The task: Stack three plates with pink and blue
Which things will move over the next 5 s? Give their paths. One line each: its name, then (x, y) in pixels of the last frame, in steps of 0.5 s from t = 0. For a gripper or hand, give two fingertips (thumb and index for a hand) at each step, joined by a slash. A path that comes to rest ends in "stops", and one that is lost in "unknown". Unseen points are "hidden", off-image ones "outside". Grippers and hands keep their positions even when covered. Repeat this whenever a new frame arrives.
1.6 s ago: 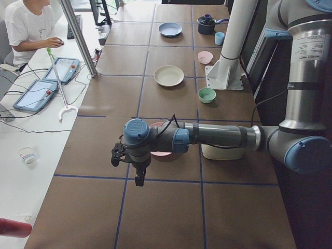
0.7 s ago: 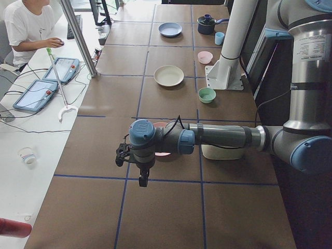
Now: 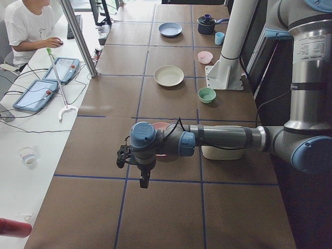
pink plate: (162, 139) (162, 139) (162, 139) (162, 138) (162, 138) (161, 137) (159, 126) (154, 95) (160, 87) (166, 79) (170, 73)
robot's left gripper: (147, 184)/(150, 165) (150, 175)/(154, 157) (154, 164)/(156, 148) (157, 165)/(158, 150) (159, 163)/(160, 151) (160, 160)/(161, 152) (159, 147)/(159, 147) (152, 106)/(152, 105) (163, 82)/(163, 81) (168, 81)/(168, 80) (174, 82)/(173, 81)

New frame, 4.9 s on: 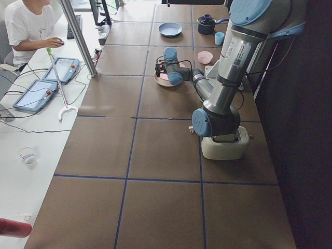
blue plate: (170, 29) (170, 29) (170, 29) (170, 29) (170, 29) (170, 29) (170, 29) (170, 29) (168, 31) (163, 35) (163, 45)
robot's left gripper: (173, 81)/(173, 81) (174, 82)/(174, 81) (172, 82)/(172, 81) (172, 83)/(172, 79) (169, 79)/(168, 67) (167, 77)/(166, 65) stops
robot's right gripper: (169, 9)/(168, 6) (169, 9)/(168, 6) (169, 9)/(168, 6) (170, 10)/(169, 7) (171, 15)/(170, 12) (173, 20)/(172, 17) (172, 26)/(172, 22) (171, 27)/(171, 25) (169, 27)/(169, 27) (162, 28)/(162, 28) (162, 46)/(162, 46)

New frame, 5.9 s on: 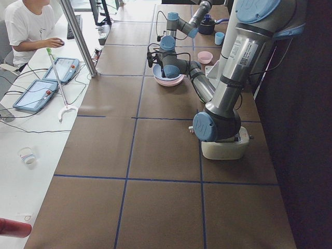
hand on the right: outside outside outside (36, 37)/(39, 41) (51, 31)/(54, 33) (66, 24)/(70, 25) (76, 19)/(81, 19) (76, 19)/(81, 19) (76, 19)/(80, 19) (76, 19)/(80, 20) (74, 20)/(78, 20)
robot's left gripper: (163, 76)/(162, 64) (164, 75)/(162, 63) (164, 75)/(162, 63) (162, 86)/(161, 74) (155, 124)/(157, 110) (143, 161)/(150, 146) (144, 177)/(151, 159) (149, 179)/(153, 161) stops
robot's right gripper: (169, 64)/(169, 64) (170, 64)/(170, 64) (170, 65)/(170, 65) (166, 54)/(167, 52) (159, 33)/(159, 30) (161, 12)/(160, 8) (166, 3)/outside (169, 3)/outside stops

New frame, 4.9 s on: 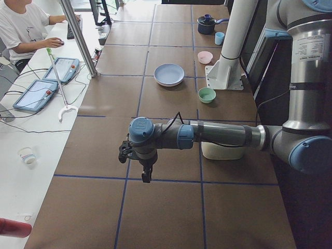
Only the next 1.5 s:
hand on the left: (58, 39)/(63, 42) (54, 37)/(59, 40) (50, 34)/(54, 37) (47, 32)/(50, 36)
hand on the right: (76, 19)/(80, 20) (69, 22)/(73, 22) (62, 25)/(65, 24) (56, 28)/(59, 25)

